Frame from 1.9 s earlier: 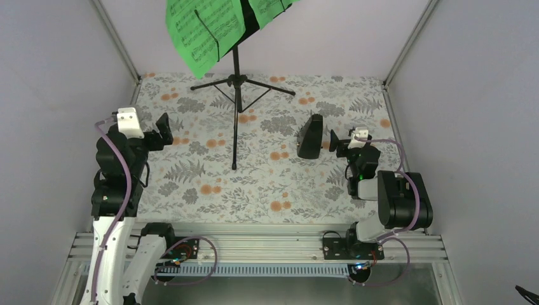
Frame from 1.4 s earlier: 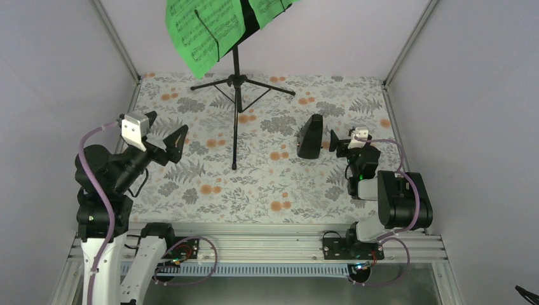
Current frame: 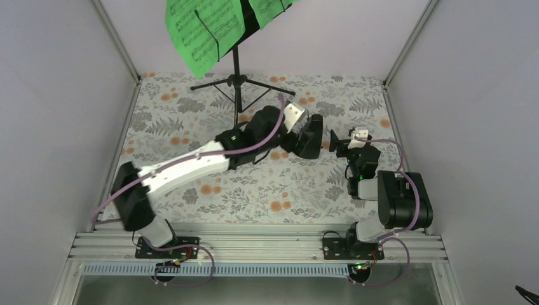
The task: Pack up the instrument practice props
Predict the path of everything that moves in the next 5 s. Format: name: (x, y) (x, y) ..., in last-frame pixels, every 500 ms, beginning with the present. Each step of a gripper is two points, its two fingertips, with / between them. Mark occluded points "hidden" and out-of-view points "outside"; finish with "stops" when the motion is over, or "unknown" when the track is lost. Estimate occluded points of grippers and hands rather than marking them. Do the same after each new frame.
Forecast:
black metronome: (310, 138) (310, 138) (311, 140) (302, 156) (297, 168) (296, 170) (296, 170) (290, 172) (282, 172) stops
robot's left gripper: (289, 117)/(313, 135) (307, 117)/(330, 129) (311, 121)/(328, 130) (307, 133)/(318, 147) (301, 147)/(308, 170) (266, 145)/(281, 169) (239, 155)/(261, 167) (235, 153)/(257, 163) (236, 154)/(258, 165) (250, 166)/(266, 178) (264, 185)/(277, 196)
robot's right gripper: (332, 130)/(357, 128) (332, 130)/(357, 128) (343, 118)/(368, 122) (359, 120)/(384, 130) (336, 134)/(357, 140) (324, 145)/(340, 150) (318, 161)/(323, 164) (308, 174)/(312, 175) (296, 185)/(300, 187) (306, 159)/(314, 162) (292, 149)/(299, 152)

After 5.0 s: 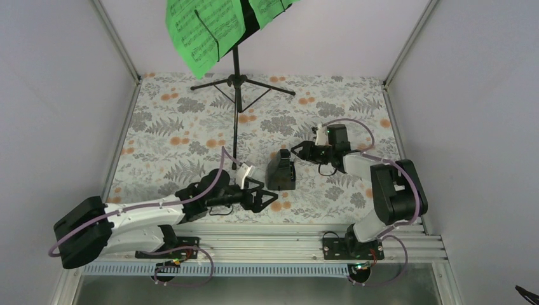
robot's left gripper: (264, 185)/(277, 196) (271, 184)/(284, 193) (272, 181)/(284, 189) (265, 169)/(281, 178) (255, 164)/(271, 173) (251, 129)/(270, 139) (258, 133)/(273, 144) (265, 138)/(271, 145) (267, 142)/(272, 148) stops
robot's right gripper: (292, 150)/(299, 152) (286, 157)/(292, 159) (288, 175)/(294, 176) (289, 177)/(295, 177) (288, 170)/(299, 165) (284, 167)/(298, 150) (277, 167)/(289, 145) (272, 166)/(281, 142) stops

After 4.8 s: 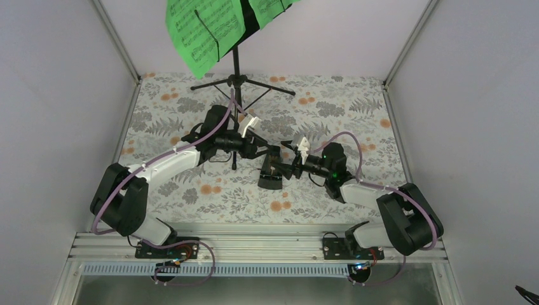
robot's left gripper: (267, 143)/(272, 149) (267, 143)/(272, 149) (267, 143)/(272, 149) (268, 144)/(272, 149) (268, 143)/(272, 148) (267, 142)/(272, 147) (268, 143)/(272, 148) (268, 143)/(273, 149) (259, 128)/(269, 141) (266, 137)/(278, 157) (263, 145)/(278, 162)
robot's right gripper: (271, 163)/(281, 143) (272, 163)/(281, 146) (272, 162)/(280, 148) (271, 159)/(277, 148) (271, 158)/(276, 147) (269, 156)/(275, 145) (267, 154)/(274, 143) (265, 154)/(275, 140) (271, 153)/(284, 134) (300, 137)/(322, 129) (315, 138)/(339, 135)

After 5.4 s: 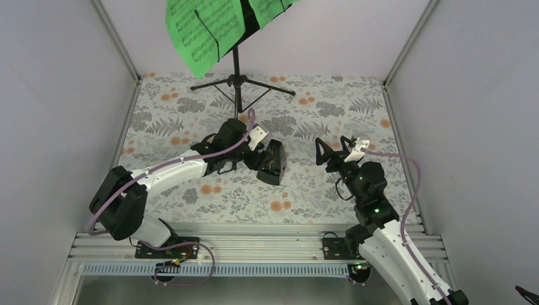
clear plastic metronome cover: (348, 154) (348, 154) (348, 154) (348, 154) (348, 154) (348, 154) (348, 154) (347, 154) (344, 154) (328, 158) (309, 164)
robot's left gripper: (264, 147)/(274, 158) (265, 148)/(273, 157) (260, 141)/(275, 158) (245, 101)/(266, 121) (232, 102)/(255, 120) stops
robot's right gripper: (317, 139)/(341, 137) (319, 139)/(343, 139) (324, 140)/(348, 142) (351, 143)/(372, 157) (360, 150)/(371, 170) (361, 150)/(366, 169) (359, 149)/(363, 165) (358, 148)/(362, 159) (358, 149)/(358, 150) (349, 149)/(349, 149) (314, 158)/(315, 158)

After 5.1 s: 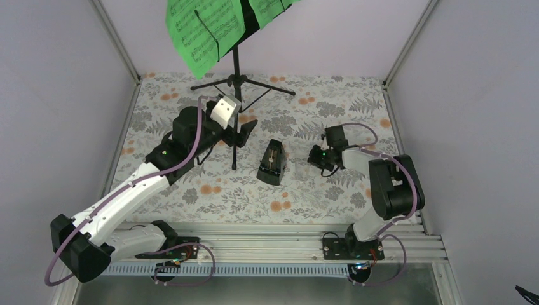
clear plastic metronome cover: (304, 166) (291, 182) (288, 195) (286, 208) (282, 219) (277, 222) stops
robot's left gripper: (233, 103)/(256, 121) (236, 104)/(258, 123) (238, 106)/(260, 125) (240, 108)/(262, 128) (237, 108)/(260, 127) (233, 146)/(251, 162) (256, 192)/(264, 204) (278, 210)/(282, 224) (279, 224)/(281, 240) (278, 219)/(280, 231) (279, 218)/(280, 233)
robot's right gripper: (309, 160)/(310, 161) (299, 175)/(299, 175) (298, 187)/(298, 187) (295, 198)/(296, 198) (284, 206)/(285, 205) (272, 208)/(282, 203) (289, 188)/(303, 187) (294, 175)/(309, 176) stops

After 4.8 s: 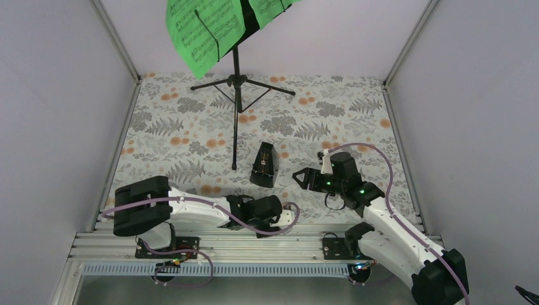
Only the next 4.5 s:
clear plastic metronome cover: (277, 222) (277, 222) (277, 222) (277, 222) (275, 221) (271, 214) (269, 184) (268, 165) stops
robot's left gripper: (279, 218)/(281, 231) (277, 219)/(279, 234) (280, 221)/(281, 229) (279, 217)/(281, 225) (278, 218)/(279, 221) (279, 210)/(279, 210) (274, 167)/(274, 167) (271, 159)/(271, 159) stops
robot's right gripper: (294, 175)/(307, 178) (293, 174)/(307, 177) (293, 175)/(306, 178) (293, 173)/(306, 177) (293, 172)/(307, 177) (297, 165)/(313, 171) (289, 152)/(296, 148) (274, 162)/(275, 145) (273, 154)/(272, 140) (271, 152)/(270, 142)

